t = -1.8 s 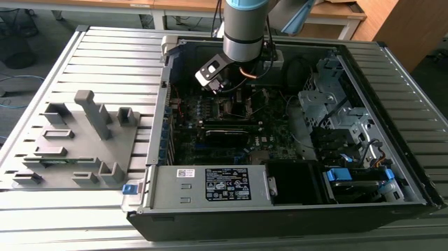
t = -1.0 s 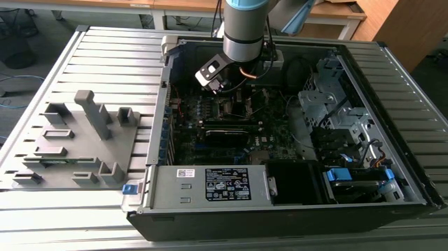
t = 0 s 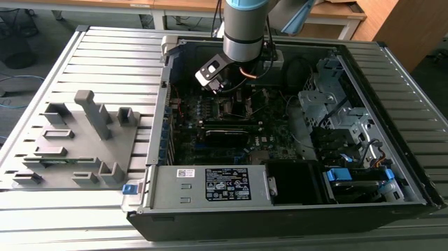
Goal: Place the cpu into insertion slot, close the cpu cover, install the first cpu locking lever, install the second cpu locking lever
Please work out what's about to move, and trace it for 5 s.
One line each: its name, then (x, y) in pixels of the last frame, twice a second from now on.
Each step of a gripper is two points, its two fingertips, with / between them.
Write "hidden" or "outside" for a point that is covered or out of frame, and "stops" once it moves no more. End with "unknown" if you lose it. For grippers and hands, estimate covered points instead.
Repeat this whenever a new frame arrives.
gripper: (237, 116)/(236, 102) (237, 116)/(236, 102) (237, 116)/(236, 101) (237, 116)/(236, 101) (237, 116)/(236, 101) (237, 115)/(236, 100) (237, 113)/(236, 98) (237, 113)/(236, 98) (237, 112)/(236, 99) (237, 110)/(236, 102) (237, 107)/(237, 105)

